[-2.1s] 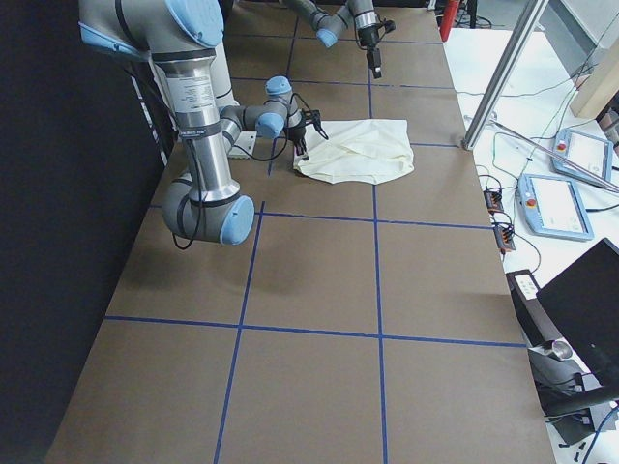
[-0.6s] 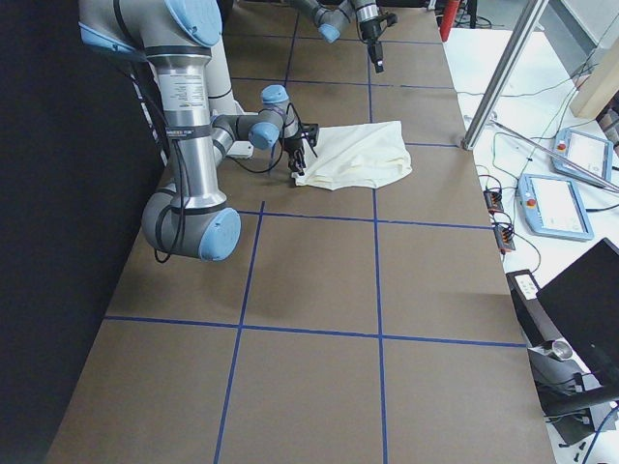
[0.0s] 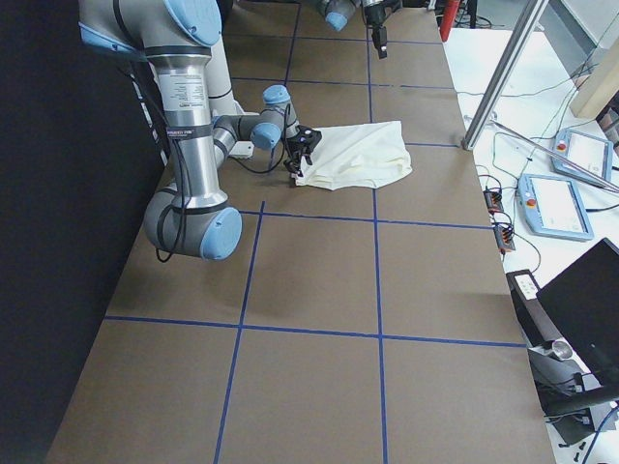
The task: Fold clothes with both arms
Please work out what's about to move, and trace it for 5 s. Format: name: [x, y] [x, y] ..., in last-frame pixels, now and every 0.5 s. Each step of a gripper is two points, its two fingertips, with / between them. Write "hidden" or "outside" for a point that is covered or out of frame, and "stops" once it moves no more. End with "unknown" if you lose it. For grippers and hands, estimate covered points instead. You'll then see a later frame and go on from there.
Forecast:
robot's left gripper: [382, 60]/[384, 59] [381, 60]/[384, 59] [382, 60]/[384, 60] [381, 61]/[384, 60] [381, 61]/[384, 60] [381, 61]/[384, 60] [381, 61]/[383, 60] [361, 73]/[364, 72] [319, 104]/[322, 105] [296, 117]/[299, 119] [288, 122]/[291, 124]
robot's right gripper: [309, 166]/[302, 176] [315, 166]/[305, 178] [316, 171]/[305, 182] [313, 173]/[301, 184] [310, 174]/[299, 184] [306, 177]/[303, 181] [305, 171]/[304, 171] [299, 162]/[298, 163] stops

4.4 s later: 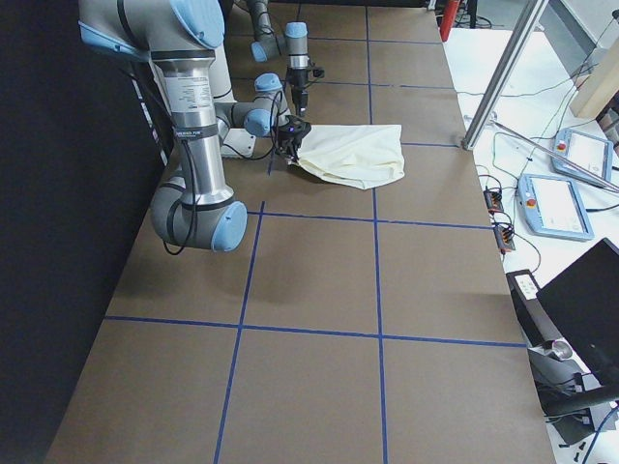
cream cloth garment: [352, 154] [352, 154] [352, 154] [352, 154] [351, 153] [347, 150] [348, 149] [355, 151] [361, 152] [365, 153] [367, 153]
robot's left gripper: [297, 117]/[301, 118] [289, 121]/[292, 124] [286, 124]/[289, 127] [286, 127]/[288, 129] [287, 127]/[287, 128] [288, 110]/[288, 111] [300, 96]/[300, 96] [342, 93]/[343, 93] [369, 103]/[369, 103] [381, 112]/[381, 112] [388, 114]/[388, 115]
robot's right gripper: [296, 161]/[295, 162] [296, 161]/[295, 162] [296, 161]/[295, 161] [296, 161]/[295, 161] [296, 160]/[295, 161] [297, 157]/[296, 157] [307, 150]/[306, 150] [338, 145]/[337, 146] [362, 148]/[361, 149] [370, 153]/[369, 154] [376, 158]/[375, 158]

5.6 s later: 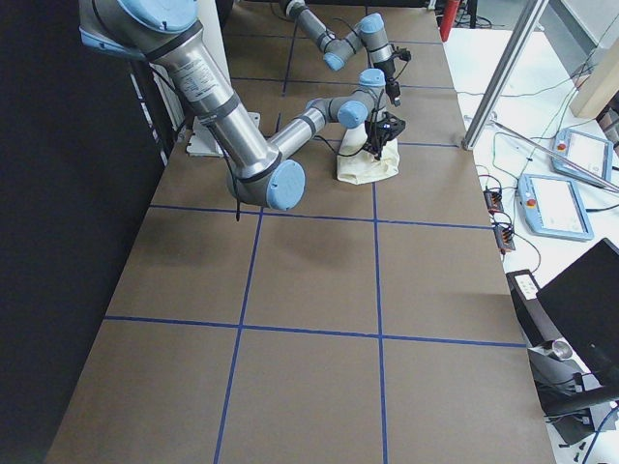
robot's left gripper: [391, 103]/[394, 105] [377, 107]/[377, 107] [368, 115]/[368, 115] [364, 123]/[364, 123] [348, 127]/[348, 127] [330, 120]/[330, 120] [335, 113]/[335, 113] [346, 122]/[346, 122] [340, 130]/[340, 130] [339, 128]/[339, 128] [338, 120]/[338, 120]
robot's right gripper: [378, 158]/[377, 159] [380, 156]/[379, 156] [380, 155]/[379, 156] [380, 155]/[379, 156] [380, 155]/[379, 156] [380, 157]/[379, 157] [393, 142]/[386, 150] [394, 129]/[381, 144] [391, 130]/[379, 145] stops

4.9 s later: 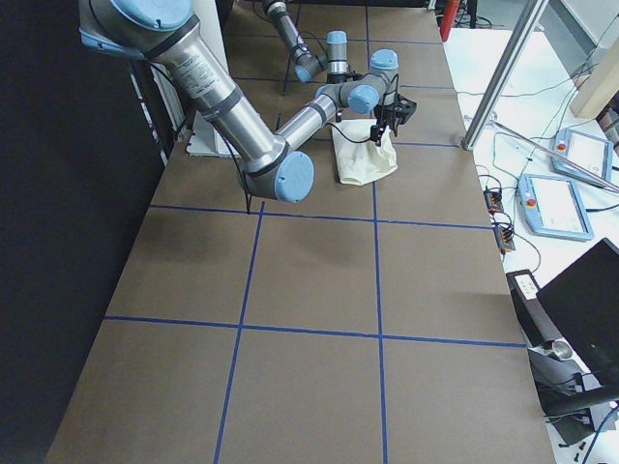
robot's left gripper: [337, 121]/[337, 121] [341, 118]/[341, 118] [352, 110]/[352, 110] [354, 107]/[354, 107] [355, 107]/[355, 107] [366, 119]/[366, 119] [368, 138]/[368, 138] [373, 149]/[373, 149] [400, 137]/[400, 137] [412, 120]/[412, 120] [398, 81]/[398, 81]
robot's right gripper: [390, 132]/[378, 147] [375, 131]/[363, 146] [354, 144]/[353, 145] [374, 154]/[374, 154] [400, 169]/[400, 169] [412, 172]/[412, 172] [414, 178]/[414, 178] [412, 181]/[412, 181] [408, 186]/[408, 186] [410, 183]/[410, 183] [420, 196]/[420, 196]

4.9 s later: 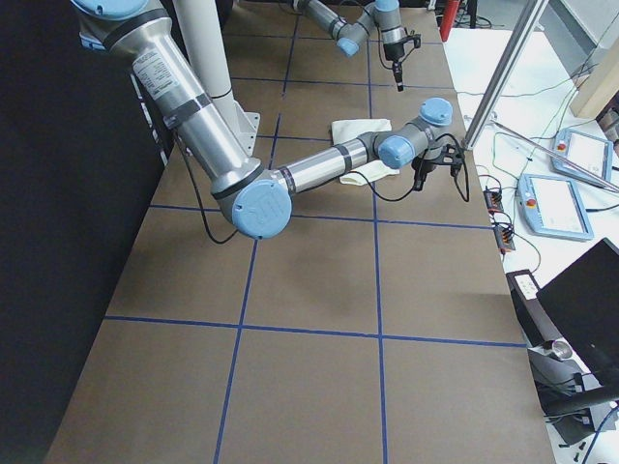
robot's left gripper: [401, 94]/[401, 94] [397, 45]/[396, 45] outside/[391, 0] outside outside outside/[350, 1] outside/[351, 0] outside/[346, 1] stops
robot's right gripper: [416, 189]/[416, 189] [430, 230]/[430, 230] [413, 287]/[413, 287] [386, 278]/[386, 299] [368, 276]/[369, 308] [364, 278]/[365, 310] [360, 280]/[362, 312] [360, 280]/[362, 311] [357, 281]/[359, 312] [356, 281]/[358, 312] [349, 282]/[352, 313]

